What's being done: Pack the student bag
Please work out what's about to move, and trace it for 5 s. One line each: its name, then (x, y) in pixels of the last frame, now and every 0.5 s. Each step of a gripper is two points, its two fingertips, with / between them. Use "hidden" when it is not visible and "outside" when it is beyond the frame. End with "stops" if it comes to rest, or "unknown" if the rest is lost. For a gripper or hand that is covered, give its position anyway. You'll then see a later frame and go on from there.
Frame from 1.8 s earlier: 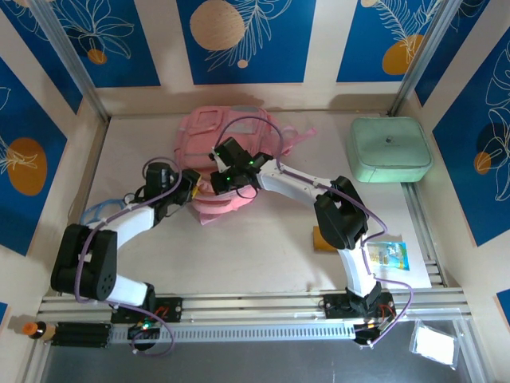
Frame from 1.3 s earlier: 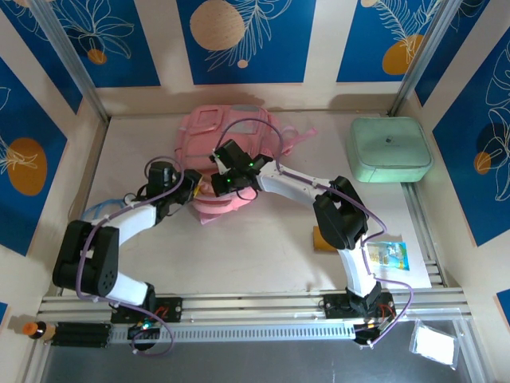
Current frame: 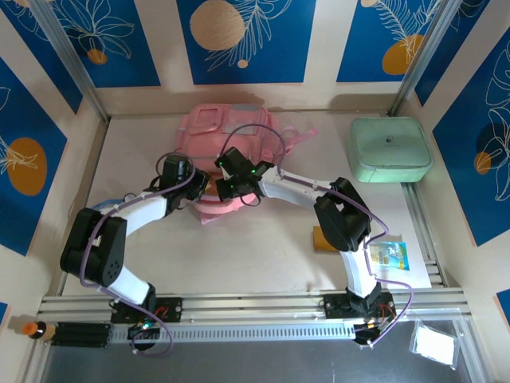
robot's left gripper: (208, 180)/(209, 178) (207, 178)/(207, 177) (198, 182)/(199, 181) (196, 185)/(196, 184) stops
robot's right gripper: (223, 191)/(224, 191) (249, 184)/(249, 184) (251, 181)/(251, 181) (260, 169)/(260, 169) (269, 159)/(275, 158) (259, 153)/(274, 154) (234, 157)/(249, 157) (236, 183)/(250, 182) (243, 189)/(252, 186) (245, 184)/(252, 181) (246, 181)/(251, 179)

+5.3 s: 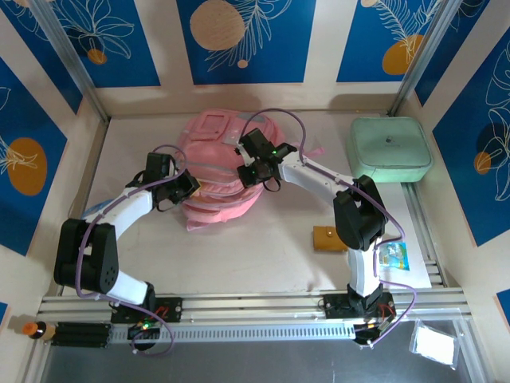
pink backpack: (228, 164) (228, 163) (231, 163) (232, 163) (232, 164) (231, 164) (230, 164) (232, 164) (234, 165) stops
robot's left gripper: (199, 187)/(199, 187) (199, 188)/(200, 187) (201, 188)/(202, 187) (202, 192)/(207, 187) (202, 195)/(214, 192) (227, 191)/(238, 190) (230, 192)/(236, 192) (235, 192)/(235, 192) (248, 188)/(249, 188) (247, 190)/(247, 190) (228, 192)/(228, 192)
robot's right gripper: (246, 179)/(247, 178) (246, 185)/(247, 185) (236, 191)/(236, 191) (235, 194)/(240, 191) (247, 178)/(261, 178) (264, 174)/(277, 179) (264, 172)/(277, 178) (265, 171)/(277, 177) (257, 175)/(265, 182) (255, 175)/(257, 178) (263, 173)/(264, 174)

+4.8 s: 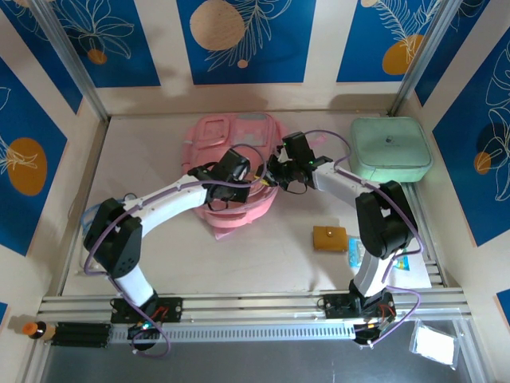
pink backpack: (235, 165) (243, 165) (248, 165) (252, 164) (255, 163) stops
mustard yellow wallet: (330, 239) (330, 239) (330, 239) (330, 239) (330, 239) (330, 239) (330, 239) (324, 232) (318, 224) stops
robot's left gripper: (241, 192)/(241, 192) (215, 191)/(215, 191) (231, 190)/(232, 191) (250, 193)/(251, 194) (239, 191)/(240, 191) (224, 181)/(235, 183) (203, 167)/(226, 168) (204, 167)/(228, 168) stops
robot's right gripper: (258, 176)/(259, 177) (276, 168)/(276, 169) (281, 170)/(289, 179) (270, 175)/(277, 184) (275, 176)/(276, 176) (280, 172)/(291, 181) (313, 222)/(327, 235) (310, 224)/(324, 234) (305, 213)/(319, 222) (315, 222)/(325, 234) (317, 226)/(323, 236)

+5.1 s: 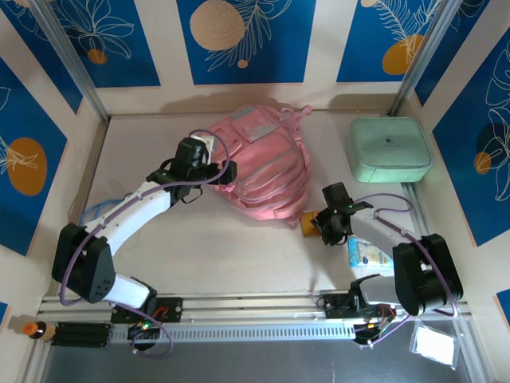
mustard yellow wallet: (317, 223) (320, 213) (327, 196) (326, 188) (316, 184) (297, 174) (278, 161) (269, 163) hidden hidden hidden
robot's left gripper: (204, 166)/(231, 167) (208, 167)/(235, 169) (248, 168)/(267, 180) (264, 173)/(273, 182) (268, 174)/(269, 174) (266, 166)/(267, 166) (266, 161)/(267, 161) (266, 158)/(266, 158) (257, 160)/(270, 165) (227, 175)/(236, 171) (234, 174)/(236, 173)
robot's right gripper: (317, 227)/(323, 236) (322, 224)/(324, 226) (334, 199)/(334, 199) (331, 195)/(331, 195) (327, 191)/(328, 192) (302, 182)/(302, 182) (283, 164)/(283, 164) (272, 158)/(279, 169) (298, 171)/(307, 184) (294, 179)/(305, 191) (287, 180)/(300, 191)

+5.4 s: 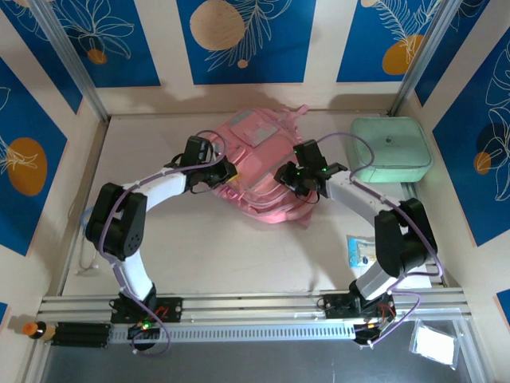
pink backpack: (261, 165) (255, 164) (253, 164) (253, 164) (253, 164) (253, 164) (253, 164) (248, 163) (243, 162) (237, 161) (237, 163)
robot's left gripper: (238, 174)/(238, 174) (235, 174)/(235, 173) (237, 171)/(237, 171) (237, 171)/(237, 171) (238, 171)/(238, 170) (236, 171)/(236, 171) (234, 172)/(234, 172) (211, 176)/(217, 168) (212, 177)/(214, 173) (213, 177)/(213, 176) (214, 173)/(215, 172)
robot's right gripper: (280, 178)/(288, 183) (274, 168)/(282, 172) (269, 181)/(283, 184) (247, 192)/(256, 193) (245, 189)/(251, 190) (252, 192)/(252, 192) (274, 191)/(274, 191) (247, 186)/(248, 186) (227, 190)/(228, 190) (250, 187)/(251, 187) (269, 179)/(270, 179)

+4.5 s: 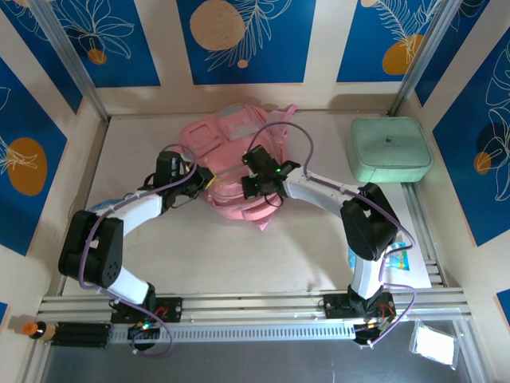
pink backpack: (237, 161) (237, 163) (236, 165) (236, 167) (237, 167) (238, 167) (239, 168) (243, 168) stops
robot's left gripper: (213, 177)/(213, 176) (214, 172)/(215, 172) (188, 174)/(195, 167) (194, 180)/(199, 171) (205, 180)/(207, 176) (206, 177)/(207, 176) (208, 175)/(209, 175) (185, 179)/(199, 168) (132, 181)/(160, 169) (132, 188)/(161, 183) (148, 186)/(176, 186)
robot's right gripper: (251, 187)/(251, 187) (269, 179)/(269, 179) (236, 194)/(236, 194) (222, 195)/(222, 195) (223, 196)/(224, 196) (249, 194)/(249, 194) (261, 176)/(261, 176) (278, 170)/(289, 169) (319, 160)/(348, 165) (336, 178)/(364, 183) (331, 178)/(357, 180)

